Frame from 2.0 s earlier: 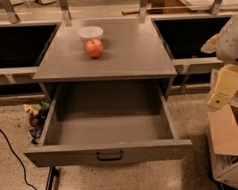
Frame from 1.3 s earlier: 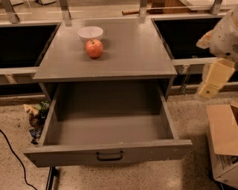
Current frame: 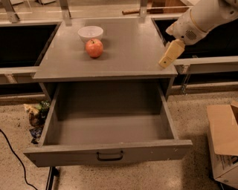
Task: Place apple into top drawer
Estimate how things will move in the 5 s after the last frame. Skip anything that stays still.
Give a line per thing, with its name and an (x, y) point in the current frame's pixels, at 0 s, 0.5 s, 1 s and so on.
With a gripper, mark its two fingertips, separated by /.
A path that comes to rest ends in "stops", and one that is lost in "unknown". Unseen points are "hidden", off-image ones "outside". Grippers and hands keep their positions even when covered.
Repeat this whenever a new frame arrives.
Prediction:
robot gripper with yellow fingers: (161, 67)/(160, 59) (138, 63)/(139, 55) (122, 59)/(125, 50) (114, 57)/(118, 47) (110, 57)/(115, 45) (102, 57)/(107, 43) (96, 56)/(102, 40) (90, 56)/(97, 40) (89, 55)/(96, 41) (88, 53)/(94, 41) (88, 51)/(94, 40)

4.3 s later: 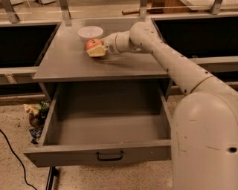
red apple: (95, 47) (94, 45) (94, 43) (92, 42) (87, 47) (83, 62) (80, 68) (80, 77) (84, 94) (91, 107) (96, 107)
robot gripper with yellow fingers: (89, 53)/(94, 42) (88, 52)/(94, 40) (87, 50)/(94, 38) (86, 50)/(92, 37) (82, 57)/(87, 41) (79, 73)/(82, 55) (76, 80)/(80, 60) (77, 88)/(79, 68) (81, 106)/(84, 86) (87, 118)/(90, 99) (92, 117)/(95, 99)

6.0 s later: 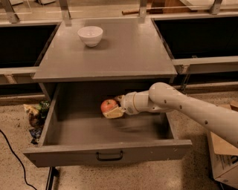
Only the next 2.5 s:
robot gripper with yellow fingers: (105, 115)/(110, 102) (105, 115)/(109, 102) (105, 115)/(109, 102) (104, 116)/(108, 103) (103, 120)/(113, 99) (105, 123)/(117, 95)

